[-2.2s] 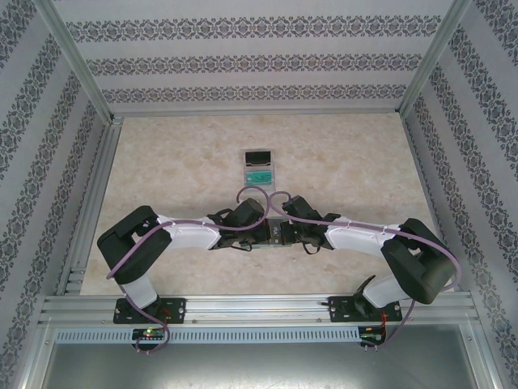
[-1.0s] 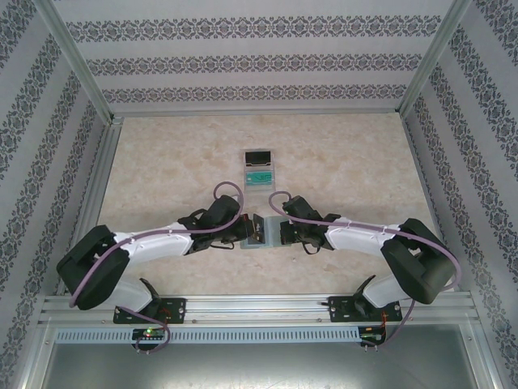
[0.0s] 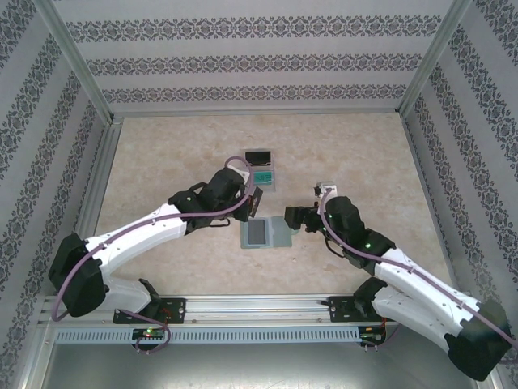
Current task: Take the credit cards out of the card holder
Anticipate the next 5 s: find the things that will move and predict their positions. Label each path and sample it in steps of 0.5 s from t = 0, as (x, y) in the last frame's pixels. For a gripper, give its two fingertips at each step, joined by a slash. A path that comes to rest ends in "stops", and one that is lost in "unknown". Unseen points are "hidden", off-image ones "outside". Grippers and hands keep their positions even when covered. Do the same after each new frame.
black VIP card: (255, 202) (260, 190) hidden hidden hidden hidden hidden hidden hidden hidden (258, 158)
robot's left gripper: (250, 202)/(251, 202) (253, 196)/(253, 196) (259, 180)/(259, 181) (263, 162)/(263, 162) (259, 160)/(259, 161) (259, 157)/(259, 158) (257, 157)/(258, 159) (257, 154)/(258, 158) (253, 147)/(254, 153) (252, 141)/(257, 150) (232, 152)/(244, 157)
robot's right gripper: (289, 205)/(315, 201) (304, 204)/(330, 202) (307, 202)/(333, 202) (308, 205)/(334, 205) (308, 205)/(334, 205) (308, 205)/(334, 205) (308, 204)/(334, 205) (308, 204)/(334, 205) (307, 205)/(333, 205) (304, 207)/(330, 207) (291, 214)/(311, 211)

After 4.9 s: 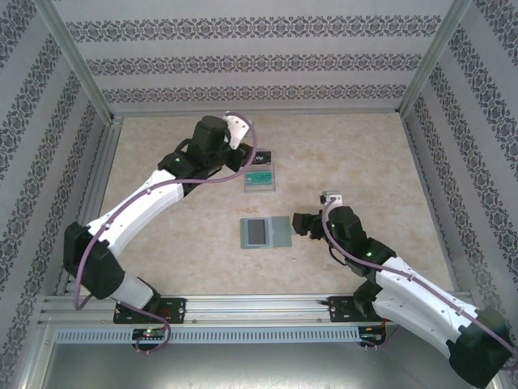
robot's left gripper: (237, 138)/(250, 145) (216, 209)/(228, 208) (239, 234)/(246, 232) (248, 234)/(255, 232) (248, 235)/(255, 233) (246, 236)/(253, 234) (246, 233)/(254, 231) (247, 233)/(255, 231) (248, 235)/(256, 233) (253, 236)/(262, 234) (259, 234)/(270, 232)
robot's right gripper: (297, 212)/(319, 209) (285, 222)/(294, 219) (287, 229)/(293, 228) (285, 232)/(291, 231) stops

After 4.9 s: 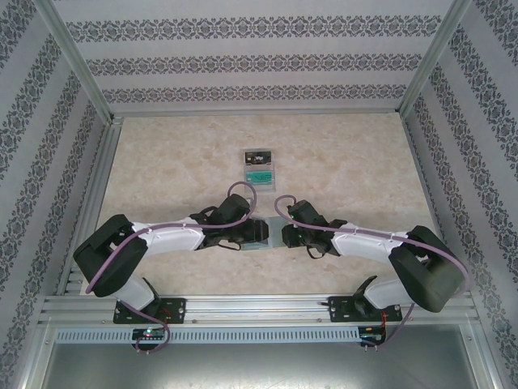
robot's left gripper: (258, 234)/(269, 232) (247, 232)/(259, 231) (247, 234)/(259, 233) (250, 234)/(262, 233) (250, 233)/(262, 232) (248, 231)/(260, 230) (247, 233)/(259, 232) (247, 233)/(259, 232) (254, 234)/(265, 233) (251, 233)/(262, 231) (246, 235)/(258, 234)

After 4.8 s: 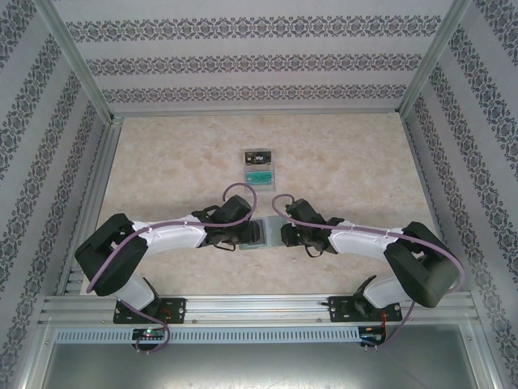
robot's left gripper: (246, 235)/(258, 233) (247, 236)/(259, 234) (250, 235)/(262, 234) (252, 234)/(270, 233) (258, 234)/(277, 233) (245, 232)/(265, 230) (247, 234)/(267, 233) (252, 233)/(271, 232) (253, 233)/(275, 231) (255, 233)/(277, 231) (250, 233)/(273, 231)

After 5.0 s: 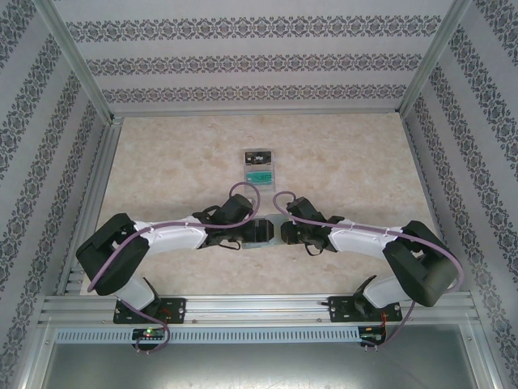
robot's left gripper: (250, 233)/(273, 231) (251, 231)/(273, 230) (251, 232)/(274, 230) (258, 230)/(279, 227) (256, 231)/(277, 228) (253, 233)/(275, 230) (257, 232)/(278, 230) (259, 232)/(280, 229) stops

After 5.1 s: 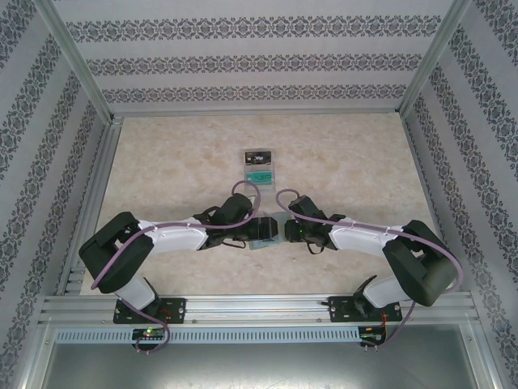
dark credit card: (266, 229) (271, 228) (277, 227) (278, 227) (277, 227) (276, 228) (275, 229) (274, 229) (272, 228) stops
robot's left gripper: (262, 231)/(279, 228) (268, 231)/(286, 229) (279, 228)/(296, 226) (268, 230)/(281, 228) (263, 234)/(271, 233) (264, 232)/(271, 231) (261, 233)/(269, 232) (261, 233)/(269, 231) (261, 233)/(268, 231) (262, 233)/(266, 232) (260, 233)/(264, 233)
robot's right gripper: (288, 228)/(294, 228) (287, 228)/(294, 228) (296, 226)/(303, 226) (290, 224)/(295, 224) (286, 223)/(288, 223) (279, 226)/(280, 226) (282, 228)/(284, 227) (281, 226)/(283, 226) (278, 227)/(280, 227) stops

